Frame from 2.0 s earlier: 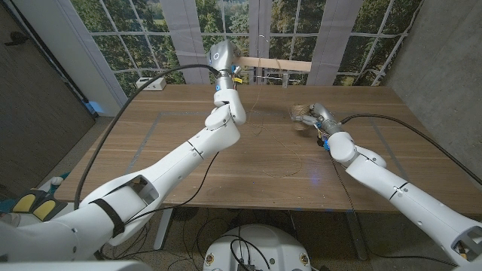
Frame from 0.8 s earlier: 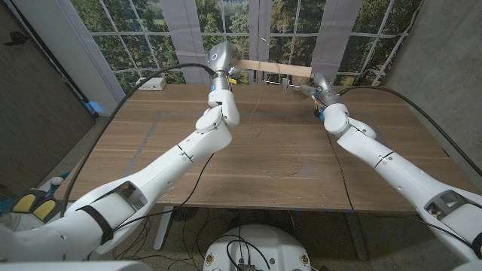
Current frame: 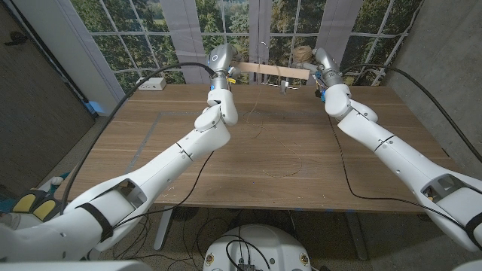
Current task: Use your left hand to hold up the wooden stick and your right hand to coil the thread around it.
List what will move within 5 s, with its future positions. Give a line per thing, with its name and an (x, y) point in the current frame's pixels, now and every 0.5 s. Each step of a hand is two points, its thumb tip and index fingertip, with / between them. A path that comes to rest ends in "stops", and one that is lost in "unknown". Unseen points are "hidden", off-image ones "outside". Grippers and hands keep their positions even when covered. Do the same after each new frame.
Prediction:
spool of brown twine: (303, 59) (307, 46) (315, 35) (314, 23) (307, 13) (302, 10) (302, 14) (306, 28) (300, 45) (296, 61) (297, 73)
right robot hand: (293, 66)/(304, 52) (296, 53)/(309, 39) (303, 41)/(316, 27) (301, 30)/(315, 15) (293, 22)/(308, 4) (287, 20)/(304, 2) (287, 26)/(306, 4) (291, 40)/(310, 12) (287, 56)/(303, 30) (284, 72)/(299, 48) (284, 81)/(299, 61)

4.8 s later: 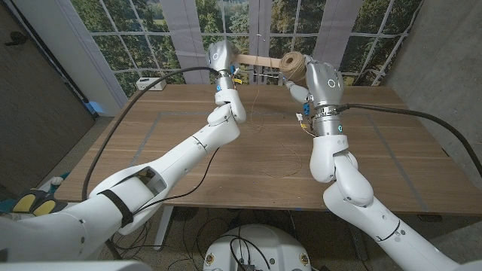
wooden clip hanger: (259, 64) (258, 61) (257, 59) (256, 58) (255, 61) (253, 66) (251, 74) (250, 87) (247, 98) (244, 108) (243, 115)
spool of brown twine: (296, 70) (297, 78) (299, 86) (300, 92) (300, 94) (300, 96) (296, 101) (295, 108) (296, 116) (299, 125) (300, 134)
left robot hand: (238, 66)/(237, 53) (236, 63)/(235, 51) (234, 60)/(232, 49) (232, 59)/(229, 49) (230, 62)/(228, 52) (229, 66)/(228, 58) (227, 72)/(224, 66) (226, 81)/(222, 79) (225, 91)/(219, 93) (223, 101)/(216, 105) (222, 109)/(214, 113)
right robot hand: (283, 78)/(298, 57) (286, 86)/(300, 66) (288, 94)/(301, 76) (290, 99)/(302, 83) (292, 102)/(303, 85) (292, 104)/(302, 87) (289, 110)/(298, 92) (288, 116)/(296, 98) (290, 122)/(298, 106) (291, 130)/(299, 114) (292, 138)/(300, 123)

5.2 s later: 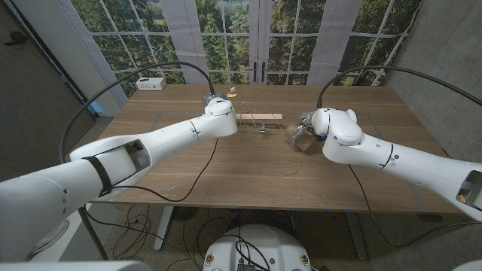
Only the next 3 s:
left robot hand: (221, 112)/(214, 117) (224, 117)/(215, 121) (228, 111)/(216, 117) (234, 98)/(220, 94) (237, 87)/(224, 74) (234, 79)/(223, 68) (231, 72)/(223, 60)
right robot hand: (292, 142)/(300, 126) (292, 144)/(301, 128) (290, 139)/(300, 125) (285, 124)/(294, 112) (282, 108)/(290, 98) (291, 89)/(295, 82) (305, 81)/(308, 74)

